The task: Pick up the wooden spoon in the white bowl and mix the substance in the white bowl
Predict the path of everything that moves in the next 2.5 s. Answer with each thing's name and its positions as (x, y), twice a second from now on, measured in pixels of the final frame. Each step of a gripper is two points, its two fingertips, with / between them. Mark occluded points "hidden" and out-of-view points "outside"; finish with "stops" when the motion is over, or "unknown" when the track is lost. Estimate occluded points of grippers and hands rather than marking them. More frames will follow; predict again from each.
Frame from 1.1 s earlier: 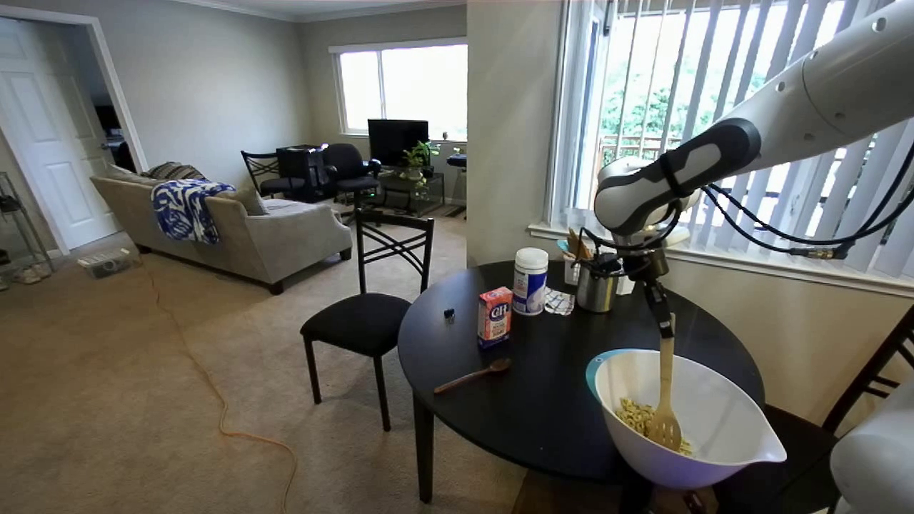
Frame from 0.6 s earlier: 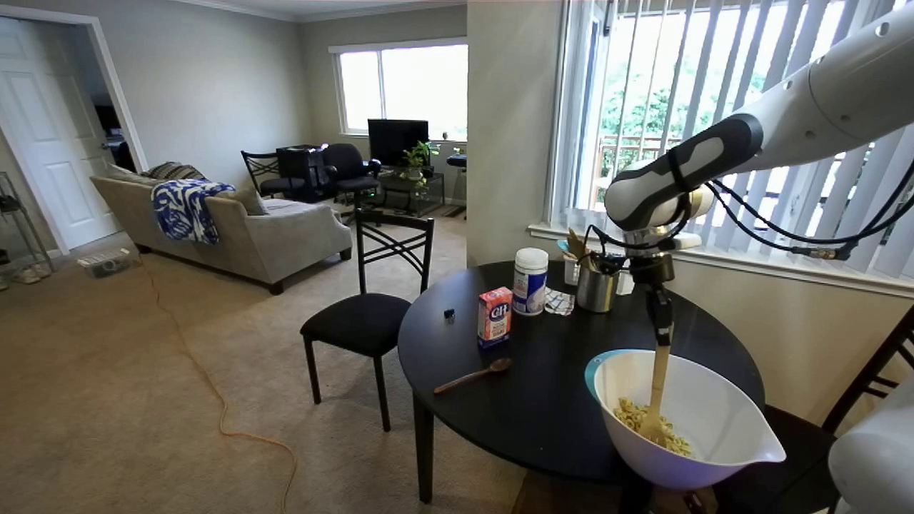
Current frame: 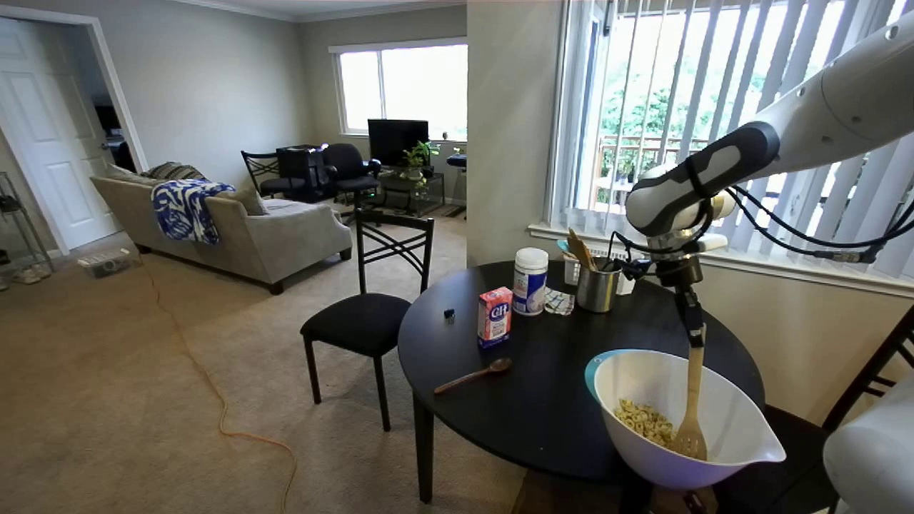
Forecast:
light wooden spoon: (691, 413) (673, 404) (654, 396) (637, 389) stops
gripper: (698, 347)/(697, 345) (670, 336)/(670, 334) (639, 336)/(639, 335) (644, 336)/(645, 331) (641, 331)/(646, 320) (640, 329)/(647, 316)

